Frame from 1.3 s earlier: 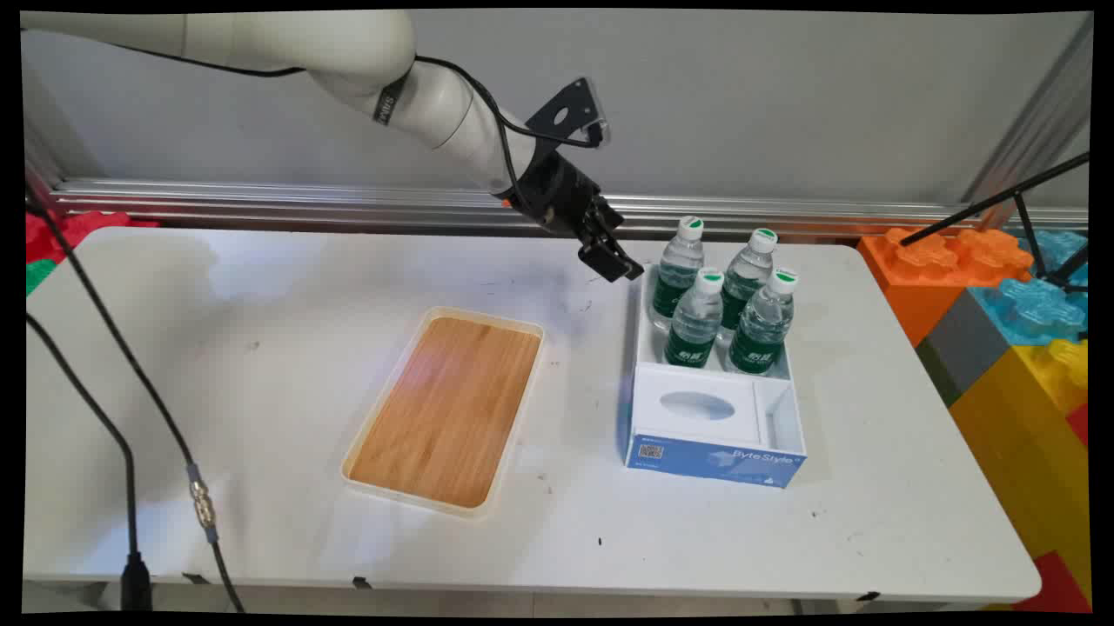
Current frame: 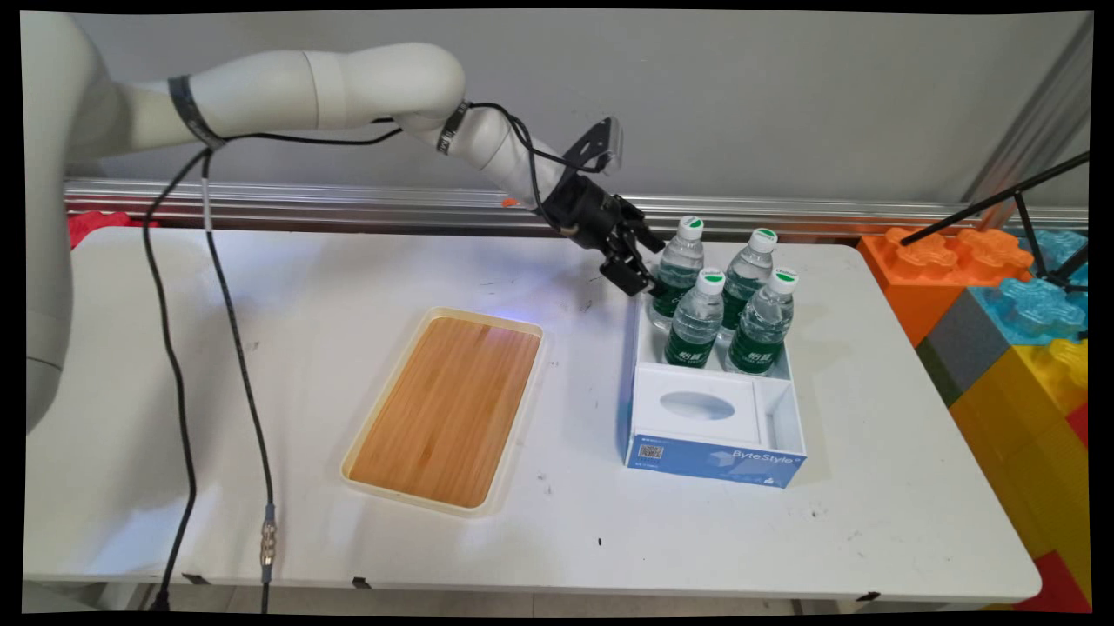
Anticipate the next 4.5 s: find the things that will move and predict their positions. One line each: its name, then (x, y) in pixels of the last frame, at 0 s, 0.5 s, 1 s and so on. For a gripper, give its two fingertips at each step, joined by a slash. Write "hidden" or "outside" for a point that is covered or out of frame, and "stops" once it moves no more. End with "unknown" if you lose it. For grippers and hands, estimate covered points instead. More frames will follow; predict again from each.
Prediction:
water bottle with green label: (677, 275) (680, 275) (682, 275) (688, 259) (694, 233) (635, 200) (562, 195) (505, 230) (499, 275) (501, 313)
black robot gripper: (649, 289)/(661, 247) (667, 290)/(677, 250) (684, 290)/(693, 254) (699, 273)/(703, 240) (711, 245)/(712, 215) (652, 210)/(656, 179) (579, 204)/(582, 170) (522, 242)/(522, 204) (513, 289)/(516, 250) (513, 325)/(517, 285)

